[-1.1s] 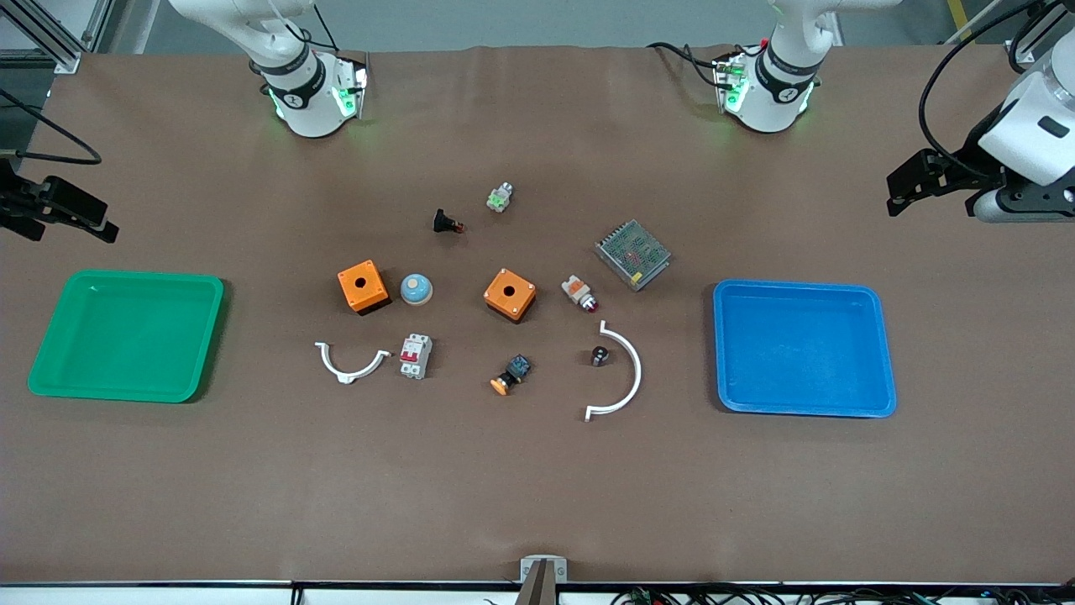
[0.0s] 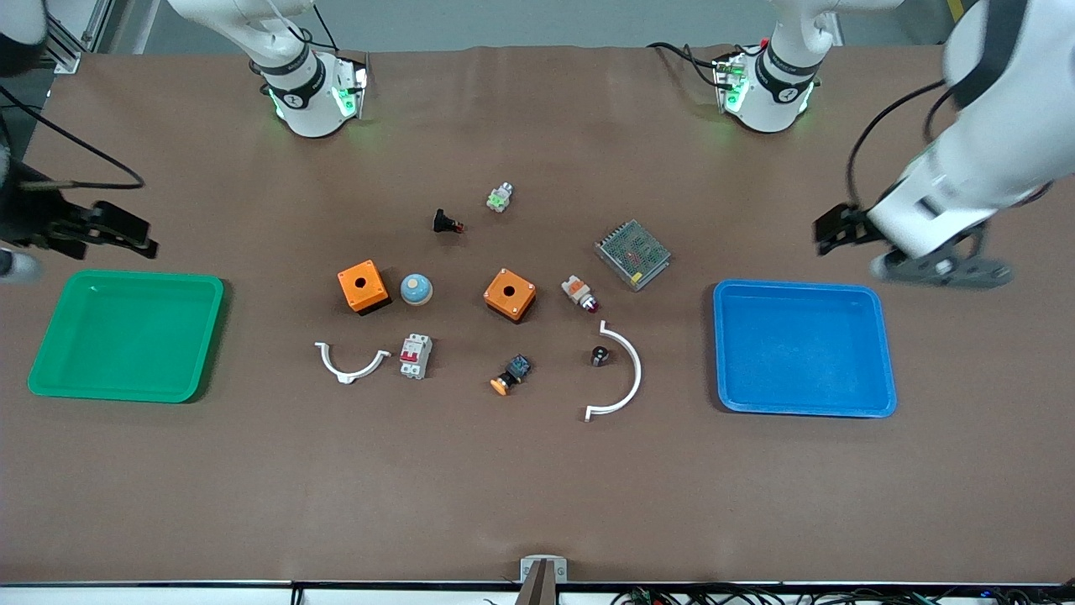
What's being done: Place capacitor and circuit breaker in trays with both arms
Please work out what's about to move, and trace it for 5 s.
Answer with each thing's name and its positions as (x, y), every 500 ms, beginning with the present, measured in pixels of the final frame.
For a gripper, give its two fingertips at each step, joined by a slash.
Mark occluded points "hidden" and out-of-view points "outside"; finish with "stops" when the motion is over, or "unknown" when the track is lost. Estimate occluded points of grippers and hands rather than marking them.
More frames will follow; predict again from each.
white circuit breaker with red switch: (415, 355) (415, 355) (415, 355) (415, 355) (415, 355) (415, 355) (415, 355) (374, 341) (254, 327) (134, 330) (99, 343)
small black capacitor: (600, 355) (600, 355) hidden hidden hidden hidden hidden hidden hidden hidden (803, 350)
robot's left gripper: (821, 251)/(887, 257) (672, 334)/(727, 332) (585, 352)/(625, 345) (584, 354)/(610, 349) (585, 358)/(606, 354) (605, 375)/(621, 372) (716, 381)/(735, 376) (800, 353)/(817, 347) (801, 349)/(816, 343) (793, 356)/(820, 345) (808, 373)/(852, 356)
robot's right gripper: (91, 254)/(156, 252) (227, 303)/(286, 296) (329, 333)/(383, 332) (376, 361)/(423, 363) (380, 360)/(426, 362) (390, 355)/(429, 357) (402, 355)/(420, 356) (384, 344)/(403, 346) (213, 326)/(236, 329) (102, 329)/(124, 332) (70, 345)/(91, 346)

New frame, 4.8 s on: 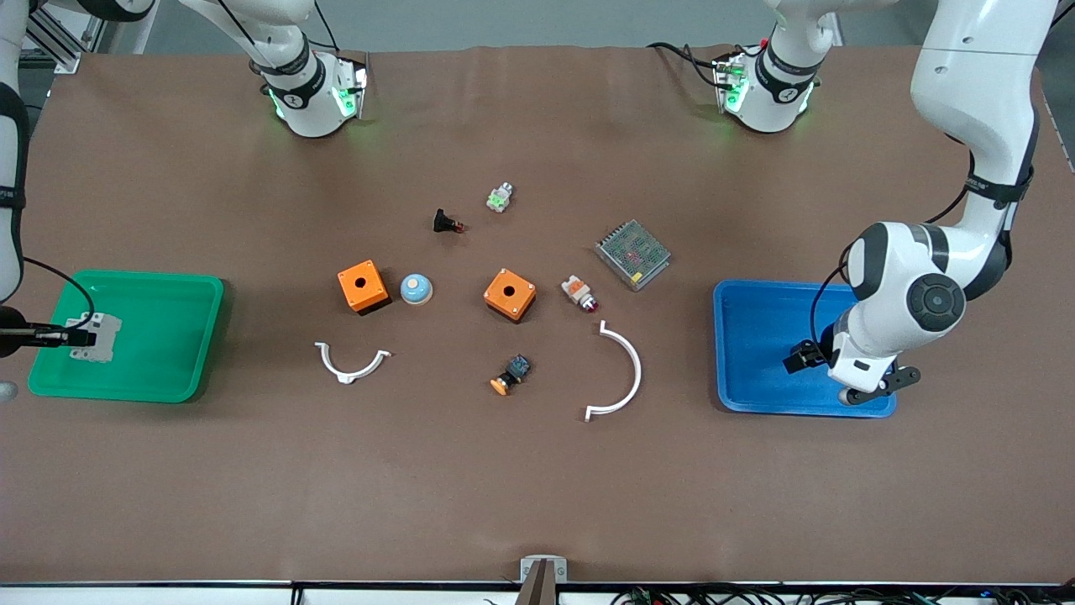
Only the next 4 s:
white circuit breaker with red switch: (94, 336) (106, 351) (118, 353) stops
robot's left gripper: (792, 367)/(833, 350) (856, 361)/(910, 347) (918, 288)/(987, 277) (921, 230)/(994, 225) (899, 196)/(973, 194) stops
robot's right gripper: (70, 338)/(92, 339) (84, 352)/(104, 353) (94, 351)/(113, 352) (53, 350)/(101, 350) (39, 297)/(98, 297) (72, 268)/(132, 268) (28, 258)/(94, 259) (23, 260)/(91, 260) unknown

